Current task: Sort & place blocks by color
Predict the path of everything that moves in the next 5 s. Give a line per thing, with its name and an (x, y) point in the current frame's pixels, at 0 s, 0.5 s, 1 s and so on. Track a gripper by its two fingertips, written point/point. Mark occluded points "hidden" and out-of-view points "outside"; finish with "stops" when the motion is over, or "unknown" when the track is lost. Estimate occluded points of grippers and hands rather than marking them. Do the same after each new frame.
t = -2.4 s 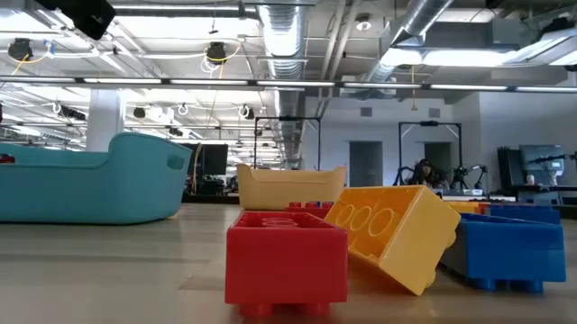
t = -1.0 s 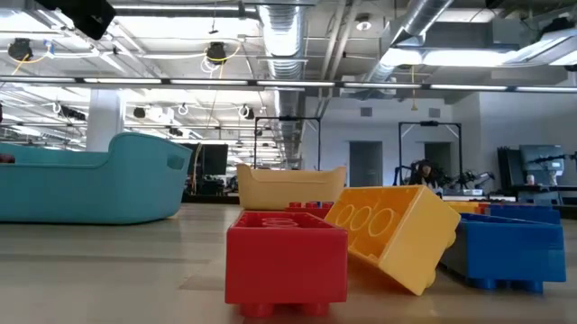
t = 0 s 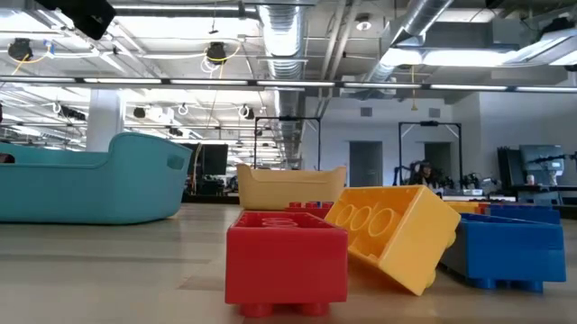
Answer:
robot's left gripper: (115, 16)/(115, 16) (119, 17)/(119, 17) (124, 10)/(124, 10) outside (168, 11)/(170, 8) (185, 62)/(189, 60) (179, 111)/(183, 109) (170, 158)/(176, 158) (171, 170)/(181, 171) (154, 188)/(162, 189) (156, 192)/(165, 194)

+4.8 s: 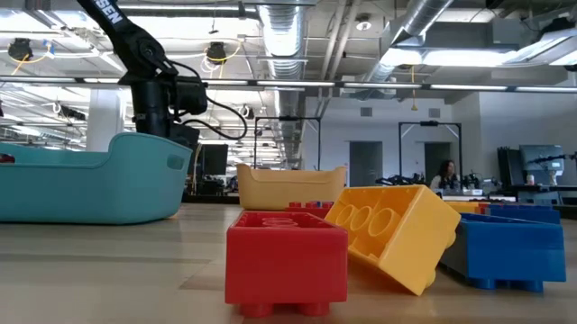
yellow toy block: (162, 210) (162, 210) (183, 182) (236, 126) (272, 145) hidden hidden hidden hidden hidden hidden
robot's left gripper: (155, 192)/(165, 194) (158, 195)/(165, 195) (166, 194)/(167, 194) (239, 127)/(241, 126) (273, 151)/(274, 149) (275, 131)/(282, 123) (230, 53)/(227, 38) (202, 55)/(199, 43) (211, 56)/(208, 42) (218, 71)/(216, 57) (219, 42)/(216, 27)

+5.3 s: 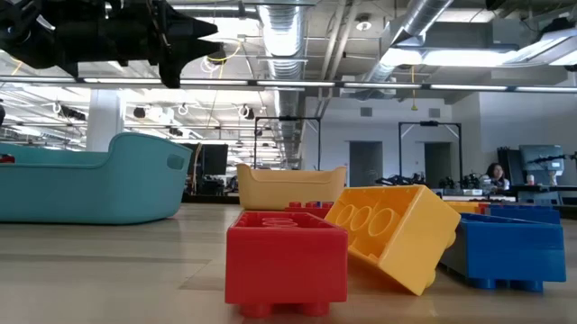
robot's left gripper: (219, 44)/(217, 30) (218, 37)/(213, 21) (219, 44)/(217, 31) (217, 38)/(217, 23) (220, 56)/(220, 43) (219, 47)/(219, 33) stops
robot's right gripper: outside outside outside outside (416, 57)/(418, 61) (417, 120)/(430, 124) (405, 166)/(418, 162) (416, 196)/(426, 190) (409, 210)/(416, 203) (428, 203)/(430, 201) (422, 110)/(423, 115)

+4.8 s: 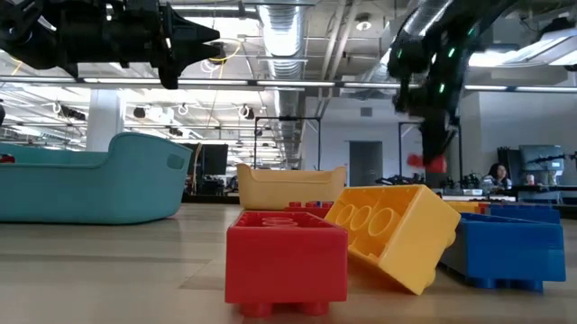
red toy block: (426, 162) (492, 72) hidden hidden hidden hidden hidden hidden hidden hidden hidden
robot's left gripper: (219, 49)/(219, 36) (219, 50)/(220, 37) (219, 48)/(219, 35) (220, 51)/(221, 38) (220, 50)/(220, 37) (220, 50)/(220, 37) (220, 57)/(222, 45) (221, 61)/(223, 50) stops
robot's right gripper: (424, 157)/(427, 157) (467, 36)/(463, 52) outside outside outside (433, 77)/(436, 97) (364, 73)/(367, 82) (410, 131)/(416, 134) (411, 137)/(418, 139) (394, 140)/(402, 144) (375, 154)/(398, 160)

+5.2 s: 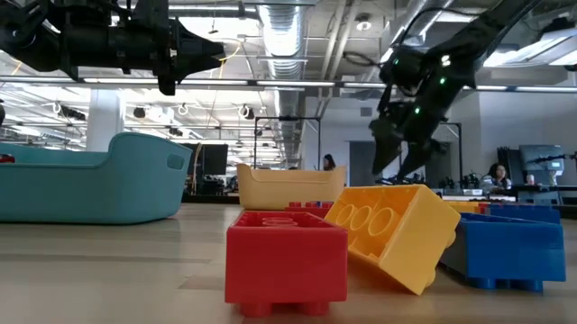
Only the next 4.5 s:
blue toy block: hidden hidden hidden hidden (302, 78) (244, 63) (193, 70) (158, 84) (152, 99) hidden
robot's left gripper: (220, 62)/(223, 50) (220, 62)/(223, 51) (220, 65)/(223, 54) (220, 65)/(223, 55) (221, 60)/(223, 48) (222, 54)/(223, 42) stops
robot's right gripper: (372, 175)/(398, 178) (365, 197)/(391, 196) (371, 213)/(398, 210) (354, 155)/(375, 163) (281, 47)/(294, 76) (230, 44)/(245, 77) (159, 53)/(183, 86) (139, 59)/(168, 93) (137, 54)/(170, 93) (152, 70)/(184, 107)

